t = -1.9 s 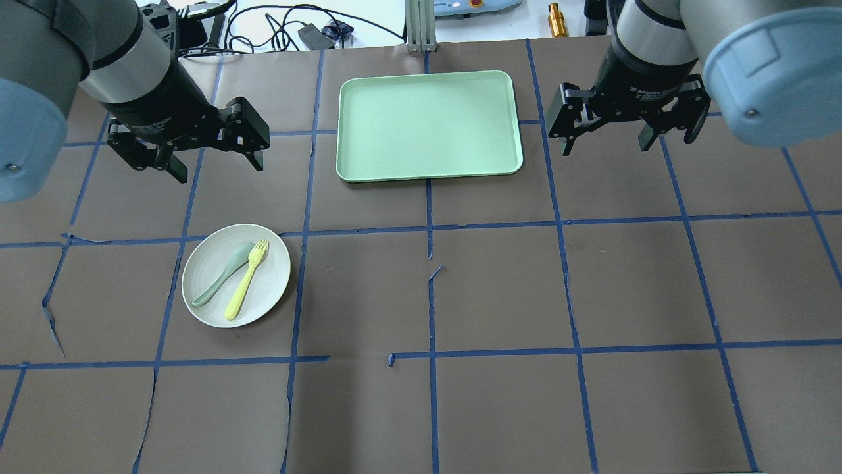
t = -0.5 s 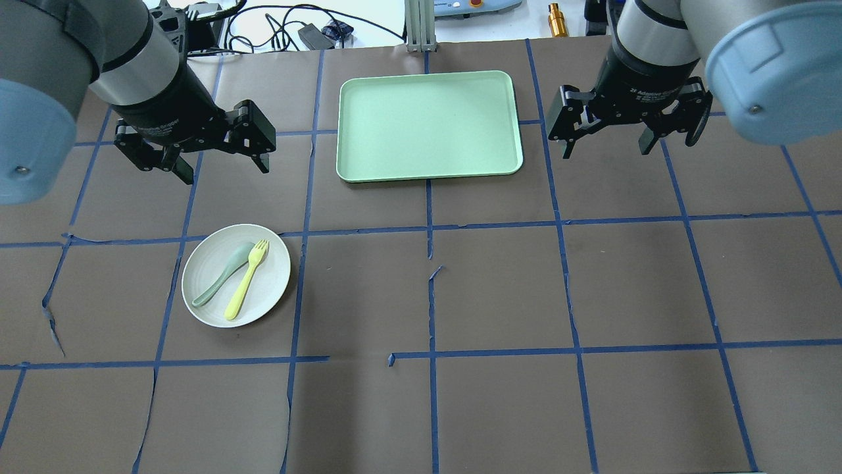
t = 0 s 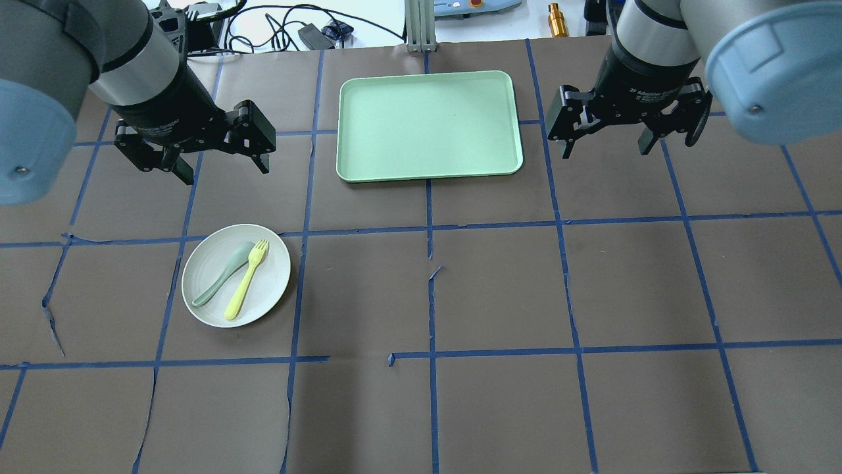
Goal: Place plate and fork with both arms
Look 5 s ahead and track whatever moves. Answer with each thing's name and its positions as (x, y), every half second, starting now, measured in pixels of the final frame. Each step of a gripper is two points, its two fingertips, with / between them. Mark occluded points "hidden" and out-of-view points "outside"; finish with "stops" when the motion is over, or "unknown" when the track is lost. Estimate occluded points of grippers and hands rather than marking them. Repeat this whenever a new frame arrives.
white round plate: (237, 275) (237, 275) (237, 275) (237, 275) (237, 275) (237, 275) (241, 265) (256, 233) (302, 180) (367, 133) (413, 120)
yellow plastic fork: (247, 278) (247, 278) (247, 278) (247, 278) (247, 278) (247, 278) (251, 269) (267, 237) (312, 185) (372, 138) (419, 127)
pale green spoon: (224, 273) (224, 273) (224, 273) (224, 273) (224, 273) (224, 273) (227, 263) (243, 233) (288, 182) (351, 137) (400, 123)
robot's left gripper: (195, 178)/(264, 167) (195, 178)/(264, 167) (197, 188)/(263, 178) (181, 241)/(232, 238) (163, 271)/(204, 272) (174, 275)/(201, 276) (188, 273)/(193, 273) (209, 236)/(211, 236) (250, 191)/(252, 190) (317, 143)/(318, 143) (370, 131)/(372, 131)

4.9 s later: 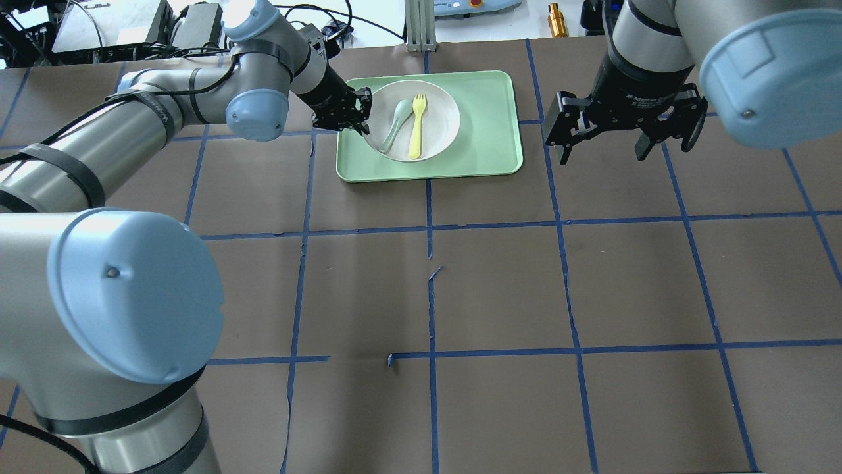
white round plate: (410, 120) (426, 123) stops
pale green spoon: (397, 122) (413, 126) stops
robot's left gripper: (365, 131)/(366, 130) (381, 136)/(384, 134) (346, 130)/(374, 119) (257, 136)/(307, 128) (231, 162)/(293, 154) (232, 173)/(295, 164) stops
robot's right gripper: (566, 157)/(637, 154) (566, 157)/(637, 154) (566, 157)/(637, 153) (566, 157)/(637, 154) (566, 155)/(636, 152) (521, 133)/(582, 127) (456, 107)/(506, 102) (435, 108)/(477, 111) (422, 128)/(458, 130) (423, 140)/(449, 142) (431, 141)/(444, 142)

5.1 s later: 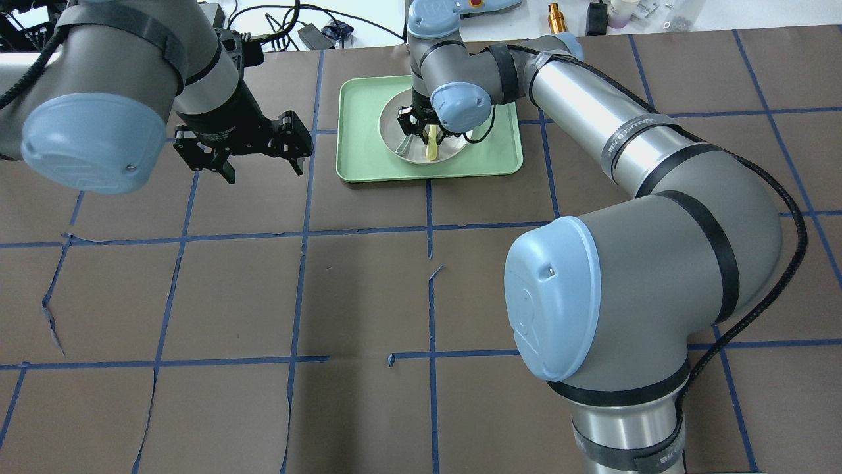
yellow plastic fork: (433, 130) (435, 124) (468, 122) (491, 128) stops
robot's right gripper: (431, 141)/(444, 142) (433, 135)/(445, 135) (466, 133)/(479, 132) (490, 141)/(503, 140) (489, 142)/(501, 141) (483, 138)/(518, 134) (525, 139)/(579, 137) (562, 168)/(630, 166) (561, 155)/(631, 153) stops

